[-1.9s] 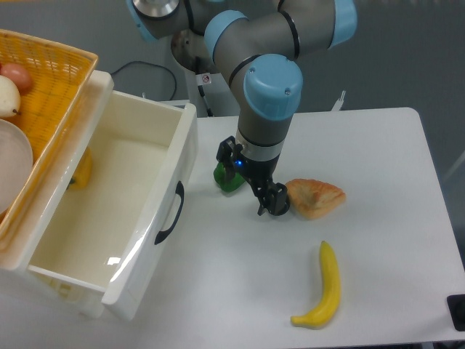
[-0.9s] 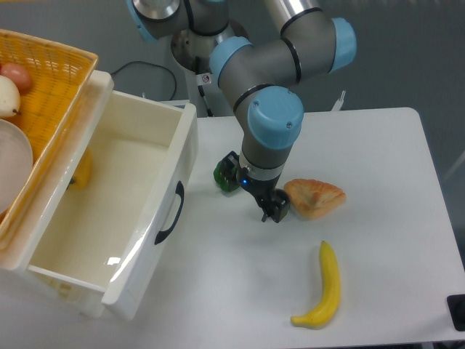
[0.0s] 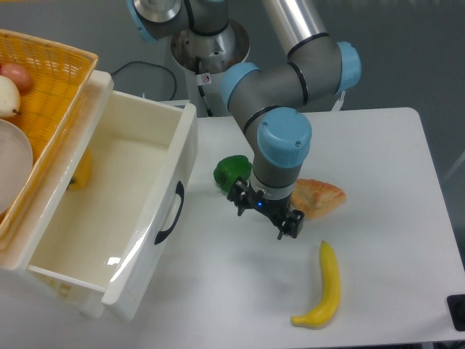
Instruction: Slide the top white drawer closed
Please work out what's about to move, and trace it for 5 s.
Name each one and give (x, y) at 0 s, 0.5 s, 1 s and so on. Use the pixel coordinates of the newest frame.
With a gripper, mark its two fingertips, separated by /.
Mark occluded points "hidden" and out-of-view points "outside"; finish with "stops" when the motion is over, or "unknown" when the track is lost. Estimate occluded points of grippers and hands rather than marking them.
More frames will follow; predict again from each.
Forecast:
white drawer with black handle: (112, 201) (112, 201) (112, 201) (112, 201) (112, 201) (110, 201) (104, 200) (98, 198) (90, 195) (81, 192) (72, 188)
yellow bell pepper: (76, 169) (76, 169) (76, 169) (76, 169) (76, 169) (74, 168) (70, 168) (67, 167) hidden hidden hidden
gripper: (279, 236)/(242, 214) (287, 233)/(246, 220) (265, 240)/(223, 230) (257, 246)/(216, 234) (240, 246)/(200, 233) (236, 247)/(196, 233) (229, 247)/(189, 232) (220, 246)/(180, 231) (211, 246)/(172, 229) (204, 242)/(165, 225) (195, 238)/(156, 220)

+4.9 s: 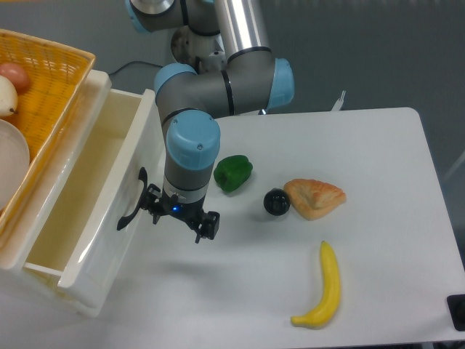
white drawer with black handle: (74, 189) (65, 185) (55, 183) (44, 181) stops
gripper: (197, 238)/(159, 221) (186, 235)/(149, 216) (172, 232)/(134, 212) (166, 231)/(129, 211) (166, 232)/(129, 211) (168, 233)/(131, 212) (165, 233)/(128, 212) (164, 232)/(127, 211) (181, 237)/(144, 216) (211, 241)/(178, 214) (273, 238)/(243, 209)

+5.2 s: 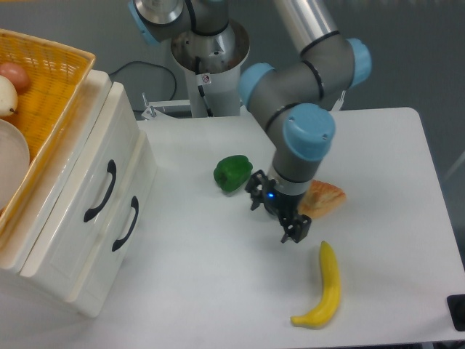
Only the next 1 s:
gripper: (288, 238)/(261, 208) (314, 232)/(290, 200) (318, 221)/(296, 188)

